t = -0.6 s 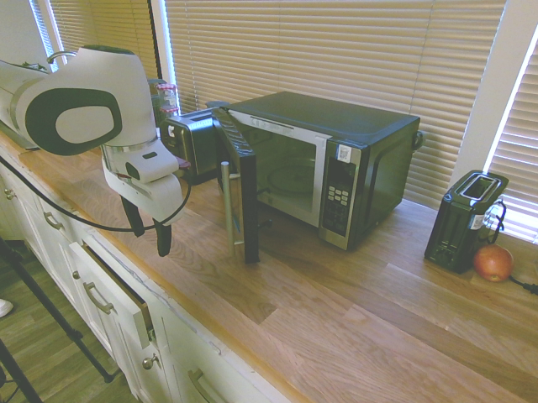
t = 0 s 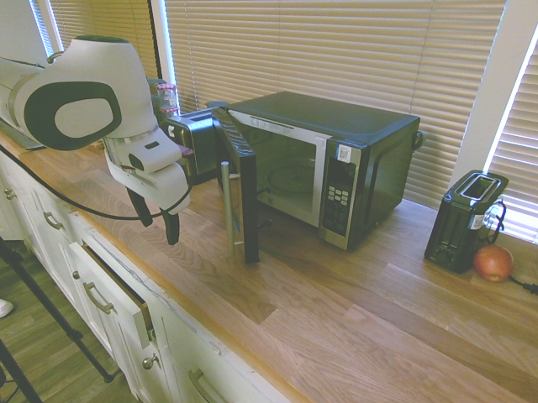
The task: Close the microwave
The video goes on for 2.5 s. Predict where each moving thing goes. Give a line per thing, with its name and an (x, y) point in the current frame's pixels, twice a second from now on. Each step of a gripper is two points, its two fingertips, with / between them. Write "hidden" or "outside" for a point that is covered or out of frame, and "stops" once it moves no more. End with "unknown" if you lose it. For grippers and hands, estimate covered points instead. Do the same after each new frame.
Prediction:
black microwave door: (235, 181) (246, 178) (256, 175) (266, 172) (269, 169) (270, 169)
gripper: (180, 235)/(156, 220) (209, 178)/(185, 168) (241, 157)/(217, 149) (286, 164)/(263, 155) (291, 162)/(267, 153) (249, 169)/(225, 158)

